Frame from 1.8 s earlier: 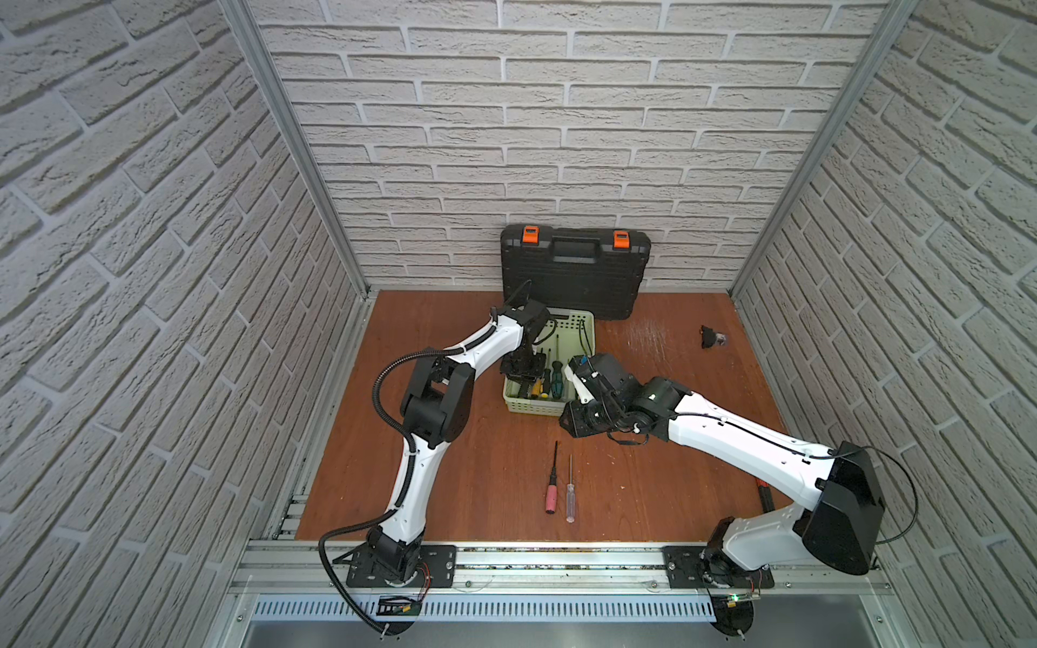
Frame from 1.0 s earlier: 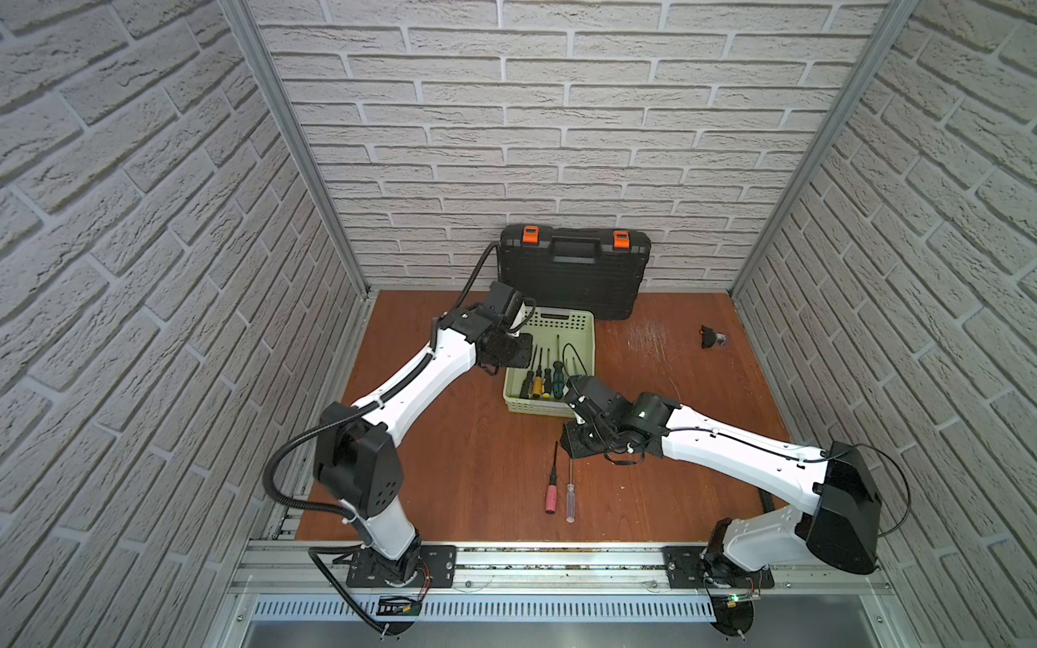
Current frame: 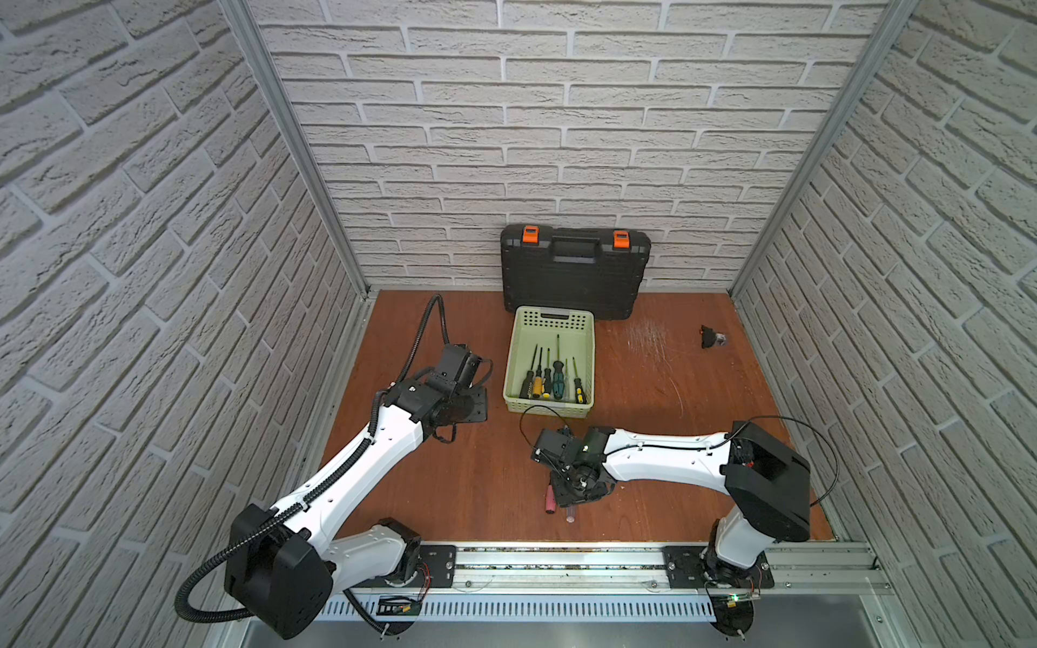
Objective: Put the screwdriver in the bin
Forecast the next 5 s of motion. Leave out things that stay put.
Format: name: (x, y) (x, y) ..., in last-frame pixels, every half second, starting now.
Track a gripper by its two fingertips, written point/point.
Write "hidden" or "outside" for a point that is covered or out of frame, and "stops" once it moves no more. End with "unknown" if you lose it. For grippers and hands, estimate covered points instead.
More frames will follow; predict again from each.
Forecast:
clear-handled screwdriver: (570, 492) (578, 490) (580, 468) hidden hidden hidden hidden hidden hidden hidden hidden
robot's left gripper: (464, 406)/(483, 403) (460, 406)/(479, 402) (456, 405)/(475, 401) (447, 407)/(467, 403) (439, 411)/(458, 406) (437, 411)/(457, 406) (437, 411)/(457, 406) (436, 401)/(456, 397) (504, 432)/(521, 432) (541, 471)/(560, 473) (540, 484)/(558, 488)
robot's right gripper: (563, 498)/(579, 495) (569, 504)/(575, 503) (580, 486)/(586, 484) (547, 380)/(553, 379) (527, 386)/(533, 386) (533, 382)/(538, 383) (532, 388)/(537, 389) (528, 387)/(539, 388) (546, 359)/(559, 359) (581, 383)/(595, 382) (587, 388)/(602, 387)

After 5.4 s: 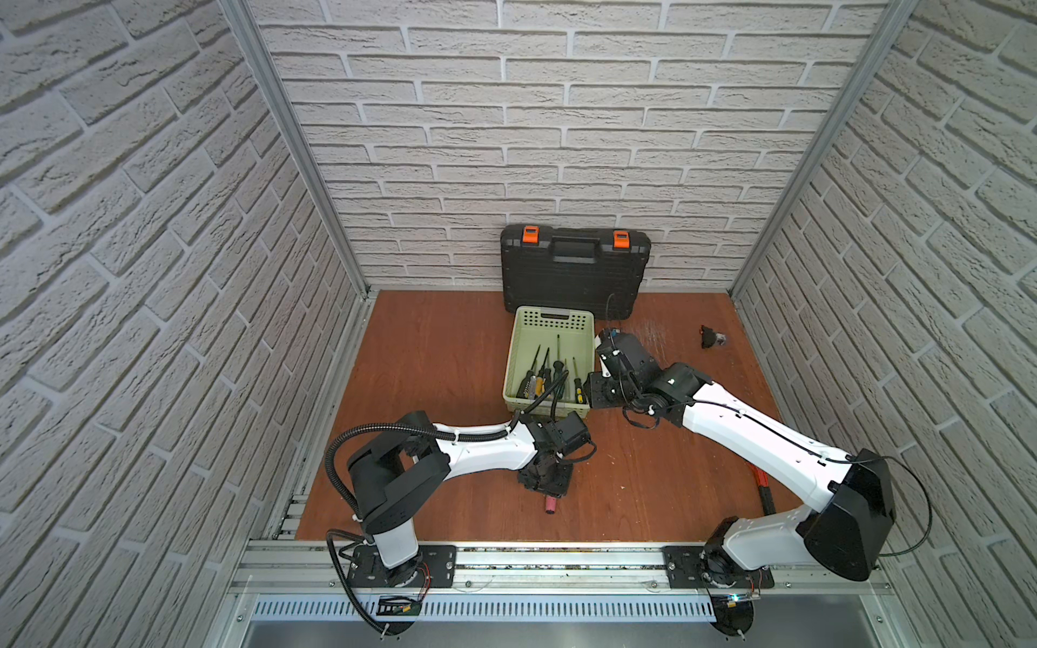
red-handled screwdriver: (553, 481) (554, 481) (553, 472) (554, 401) (542, 372) stops
robot's left gripper: (545, 489)/(559, 491) (550, 492)/(558, 493) (547, 488)/(555, 489) (547, 413)/(555, 413) (537, 373)/(543, 373) (531, 381)/(538, 381) (530, 382)/(542, 383) (523, 362)/(540, 362) (442, 369)/(480, 359) (403, 386)/(441, 378) (387, 387)/(424, 379)
robot's right gripper: (585, 387)/(599, 386) (584, 387)/(598, 387) (587, 387)/(601, 386) (599, 392)/(613, 391) (588, 386)/(602, 385) (583, 390)/(596, 389) (581, 388)/(594, 387) (585, 380)/(599, 379) (610, 354)/(644, 348) (655, 367)/(697, 362) (654, 384)/(692, 382)

